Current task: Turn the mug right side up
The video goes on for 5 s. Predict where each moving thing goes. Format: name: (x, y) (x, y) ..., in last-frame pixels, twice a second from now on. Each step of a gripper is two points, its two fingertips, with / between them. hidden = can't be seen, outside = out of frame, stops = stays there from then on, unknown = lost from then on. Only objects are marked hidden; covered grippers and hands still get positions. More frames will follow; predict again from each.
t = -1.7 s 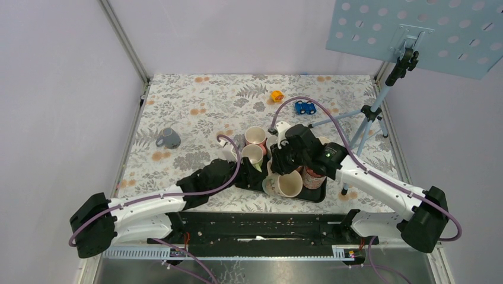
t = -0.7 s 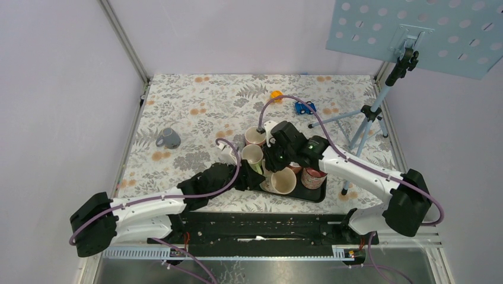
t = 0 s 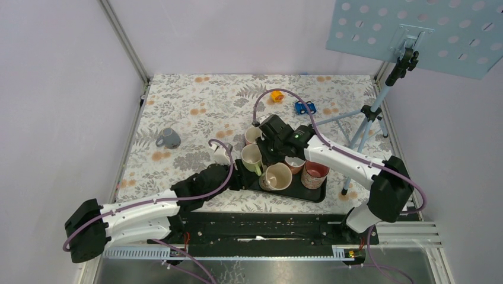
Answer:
robot's left gripper: (248, 175)/(257, 175) (247, 174)/(256, 174) (247, 173)/(256, 173) (247, 172)/(256, 173) (246, 169)/(257, 169) (220, 152)/(240, 146) (181, 142)/(201, 128) (164, 143)/(177, 125) (162, 145)/(173, 129) (159, 146)/(167, 128) (162, 146)/(164, 131)
robot's right gripper: (264, 162)/(268, 160) (264, 160)/(268, 159) (264, 159)/(268, 157) (261, 157)/(269, 153) (255, 151)/(267, 146) (251, 143)/(272, 135) (253, 145)/(275, 136) (255, 146)/(276, 137) (254, 147)/(274, 137) (254, 149)/(274, 139) (253, 151)/(272, 141)

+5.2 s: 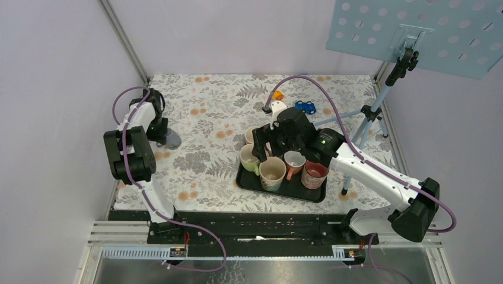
small blue-grey mug: (169, 139) (173, 136) (183, 126) (191, 125) (190, 125) (191, 125) (192, 125) (196, 122) (200, 118) (215, 116) (231, 124)
robot's left gripper: (163, 143)/(164, 133) (163, 140)/(166, 130) (175, 128)/(181, 119) (183, 125)/(191, 117) (180, 129)/(188, 118) (179, 127)/(183, 119) (183, 125)/(184, 122) (185, 126)/(186, 124) (191, 114)/(192, 112) (214, 104)/(215, 103) (234, 110)/(235, 110)
robot's right gripper: (253, 152)/(273, 142) (253, 153)/(273, 143) (253, 153)/(272, 142) (251, 154)/(270, 144) (251, 155)/(270, 145) (250, 155)/(269, 145) (250, 156)/(269, 146) (250, 157)/(269, 147) (250, 154)/(269, 145) (259, 136)/(276, 130) (258, 131)/(269, 123)

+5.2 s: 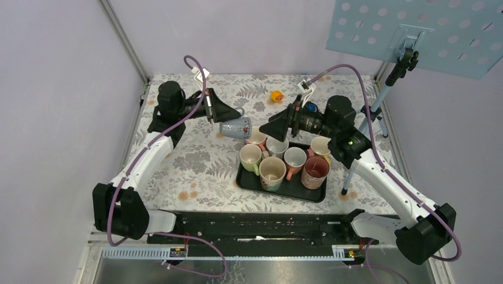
small blue-grey mug: (236, 127) (244, 133) (249, 137) (251, 137) (251, 137) (251, 137) (253, 139) (258, 143) (266, 145) (279, 151) (294, 170)
robot's left gripper: (240, 113)/(241, 113) (251, 118)/(251, 119) (256, 122)/(256, 123) (258, 122)/(258, 123) (259, 121)/(259, 122) (260, 121)/(260, 122) (260, 122)/(260, 123) (260, 125)/(260, 128) (258, 119)/(262, 121) (248, 111)/(259, 112) (242, 108)/(255, 109)
robot's right gripper: (260, 127)/(269, 119) (259, 120)/(263, 115) (259, 118)/(261, 114) (259, 118)/(260, 116) (259, 119)/(260, 117) (259, 118)/(259, 118) (260, 120)/(260, 120) (264, 124)/(264, 124) (270, 127)/(271, 127) (284, 133)/(284, 133) (299, 152)/(300, 152)

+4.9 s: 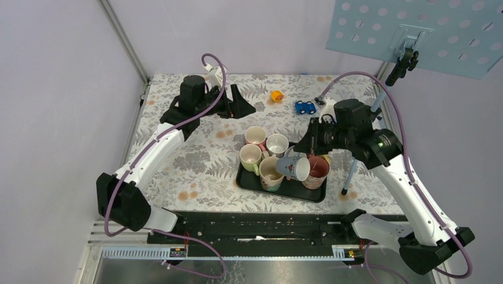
small blue-grey mug: (293, 167) (299, 183) (304, 186) (303, 191) (301, 190) (299, 190) (296, 189) stops
robot's left gripper: (242, 108)/(255, 109) (242, 110)/(255, 109) (243, 117)/(255, 115) (244, 120)/(255, 117) (247, 121)/(257, 118) (247, 122)/(258, 119) (248, 123)/(258, 120) (249, 125)/(259, 122) (253, 128)/(263, 126) (263, 139)/(273, 141) (265, 141)/(274, 144)
robot's right gripper: (296, 148)/(296, 148) (305, 166)/(305, 166) (317, 174)/(318, 174) (316, 185)/(316, 185) (314, 188)/(314, 188) (312, 188)/(312, 188) (310, 190)/(310, 190) (309, 189)/(309, 189) stops

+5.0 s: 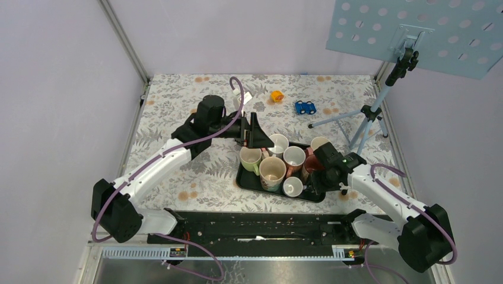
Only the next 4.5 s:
robot's left gripper: (265, 141)/(274, 144) (265, 141)/(275, 145) (265, 141)/(275, 145) (265, 141)/(275, 145) (258, 139)/(270, 143) (247, 125)/(264, 127) (231, 117)/(252, 117) (219, 115)/(242, 114) stops
robot's right gripper: (307, 186)/(307, 189) (305, 184)/(306, 189) (304, 183)/(305, 188) (305, 184)/(306, 189) (310, 188)/(312, 193) (316, 157)/(325, 173) (305, 129)/(324, 143) (290, 121)/(310, 129) (288, 117)/(307, 124) (288, 117)/(307, 124)

